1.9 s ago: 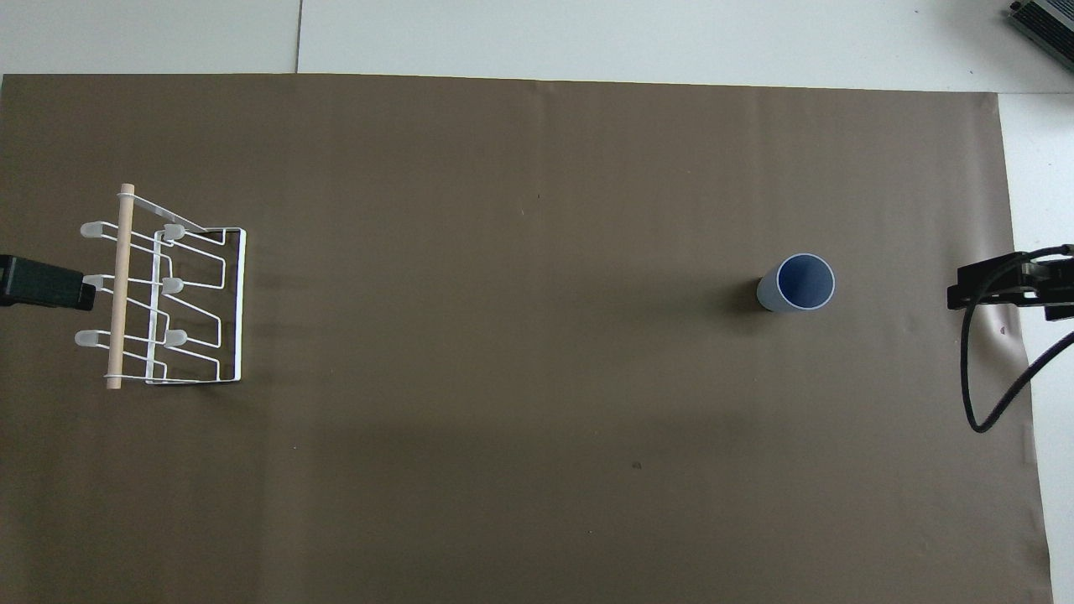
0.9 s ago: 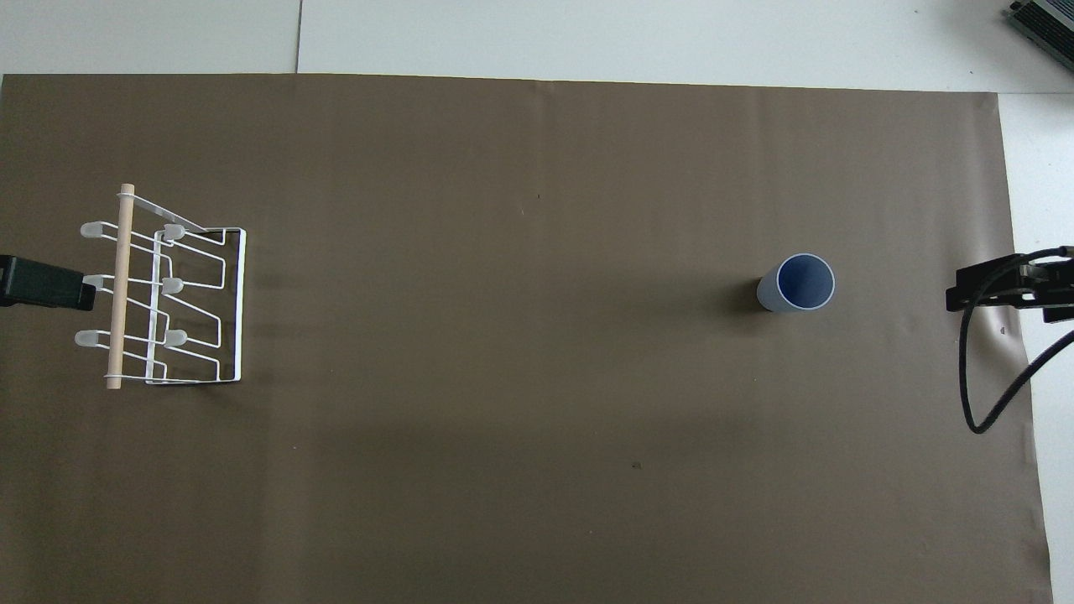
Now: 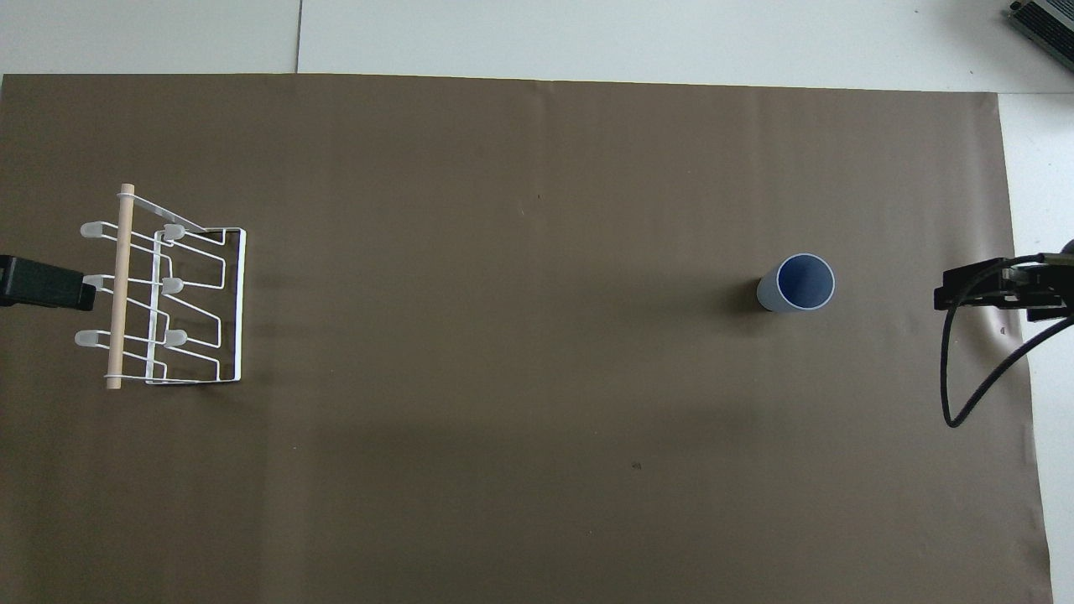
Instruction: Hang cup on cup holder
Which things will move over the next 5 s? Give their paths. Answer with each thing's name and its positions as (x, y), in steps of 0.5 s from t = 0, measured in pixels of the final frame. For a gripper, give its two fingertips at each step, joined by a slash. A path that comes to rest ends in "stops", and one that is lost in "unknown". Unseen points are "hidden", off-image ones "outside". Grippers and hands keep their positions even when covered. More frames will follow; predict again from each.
blue plastic cup: (795, 284) (795, 284) (795, 284) (795, 284) (796, 284) (798, 286) (792, 276) (771, 263) (715, 254) (643, 242) (616, 222)
robot's left gripper: (74, 297)/outside (87, 302)/outside (78, 289)/outside (74, 287)/outside (74, 287)/outside (78, 288)/outside (79, 287)/outside (76, 287)/outside (90, 288)/outside (141, 278)/(46, 286) (196, 240)/(114, 285)
robot's right gripper: (1029, 312)/(941, 300) (975, 310)/(899, 306) (918, 292)/(851, 293) (890, 274)/(828, 281) (862, 273)/(807, 285) (828, 279)/(819, 281) (815, 268)/(812, 269) (782, 242)/(779, 242) (717, 254)/(716, 254) (645, 245)/(644, 244) (649, 242)/(649, 240)

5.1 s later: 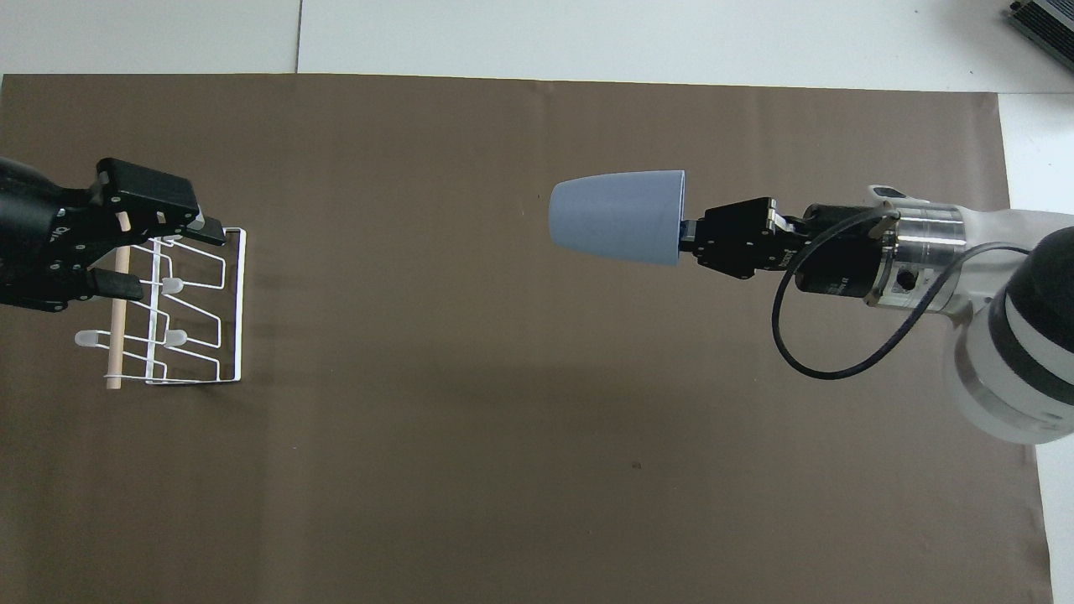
blue plastic cup: (619, 216) (623, 218) (616, 242) (581, 253) (562, 260) (565, 258) (568, 258) (569, 256) (567, 254) stops
robot's left gripper: (213, 229)/(138, 285) (298, 179)/(267, 274) (382, 176)/(388, 277) (504, 222)/(517, 324) (509, 209)/(525, 304) (524, 216)/(538, 302) (528, 220)/(540, 296) (531, 223)/(542, 296) (528, 221)/(539, 294) (524, 219)/(536, 292) (517, 219)/(528, 293)
robot's right gripper: (649, 232)/(649, 230) (646, 239)/(647, 237) (637, 260)/(638, 258) (590, 277)/(590, 275) (590, 278)/(590, 276) (591, 275)/(591, 273) (594, 273)/(594, 271) (593, 271)/(592, 258) (597, 276)/(596, 252) (625, 275)/(628, 238) (675, 294)/(650, 275)

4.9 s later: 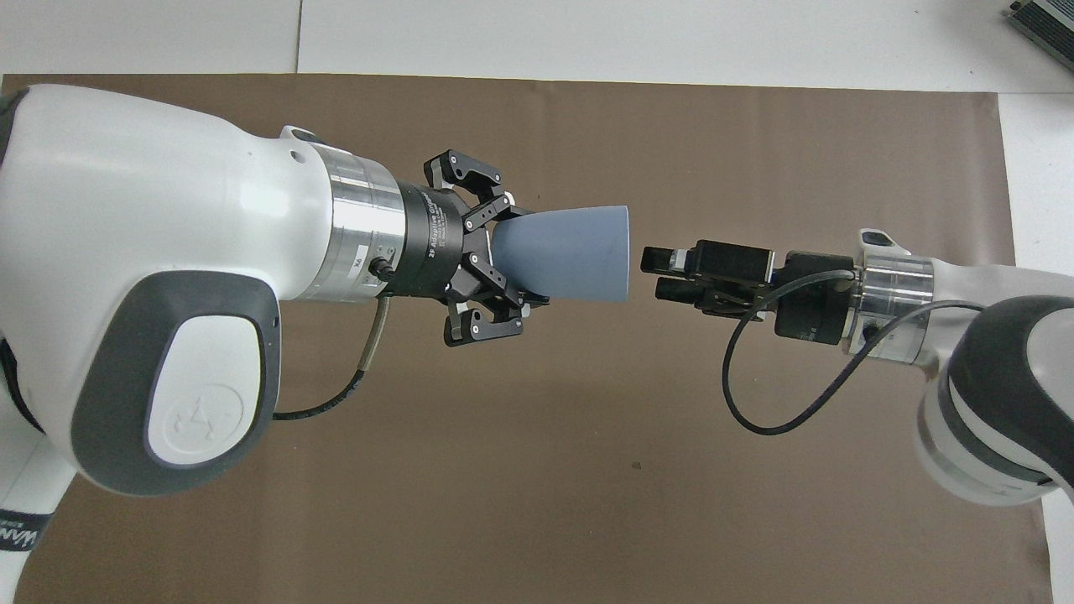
blue plastic cup: (561, 253) (559, 253) (520, 264) (418, 288) (317, 292) (217, 275) (163, 264) (101, 189) (100, 179) (118, 171) (138, 180)
robot's left gripper: (519, 220)/(530, 293) (500, 221)/(508, 293) (454, 229)/(453, 302) (375, 239)/(359, 310) (283, 236)/(253, 303) (166, 210)/(125, 273) (87, 149)/(46, 210) (47, 123)/(8, 181) (58, 115)/(23, 169) (64, 108)/(34, 162) (93, 134)/(65, 186)
robot's right gripper: (665, 289)/(646, 267) (743, 307)/(691, 298) (847, 312)/(779, 312) (949, 297)/(871, 293) (1011, 290)/(922, 286) (1019, 295)/(931, 292) (1039, 297)/(951, 292) (1042, 297)/(952, 292) outside/(1009, 301) outside/(1011, 313) outside/(991, 327)

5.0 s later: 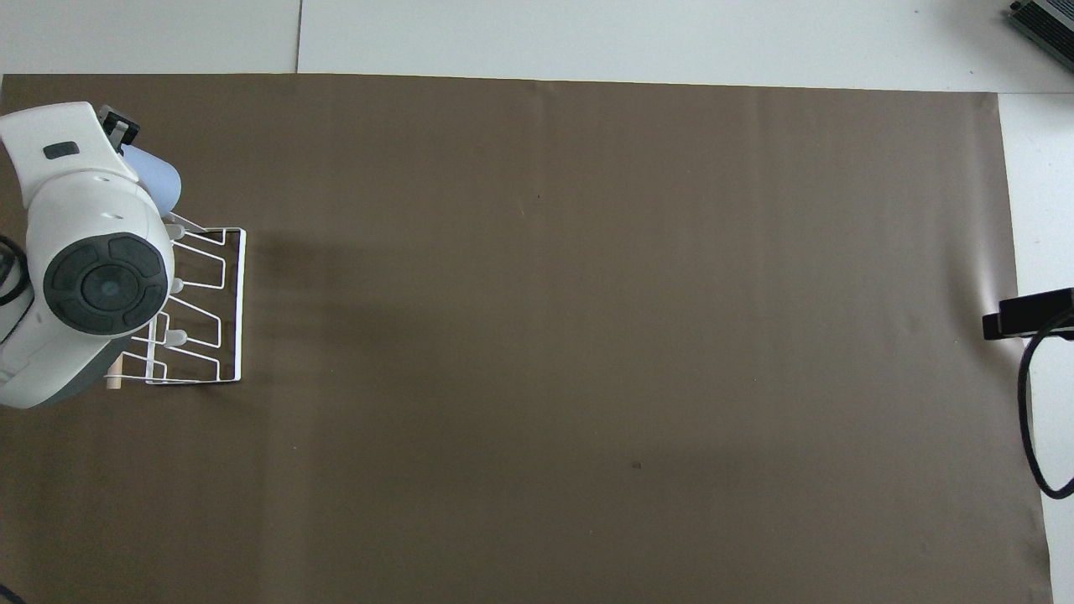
blue plastic cup: (138, 180) (163, 196) (181, 230) (185, 236) (195, 234) (202, 240) stops
robot's left gripper: (91, 132)/(63, 184) (132, 169)/(104, 218) (137, 189)/(107, 236) (141, 205)/(111, 250) (140, 187)/(98, 249) (155, 165)/(113, 231) (175, 174)/(114, 237) (211, 227)/(121, 263) (218, 273)/(117, 281) (183, 289)/(79, 284) (132, 306)/(29, 296)
robot's right gripper: outside/(992, 327) (1070, 329)/(977, 324) (1070, 329)/(977, 324) (1070, 328)/(977, 322) (1068, 327)/(975, 321) (1065, 329)/(974, 323) outside/(994, 324) outside/(1012, 326) stops

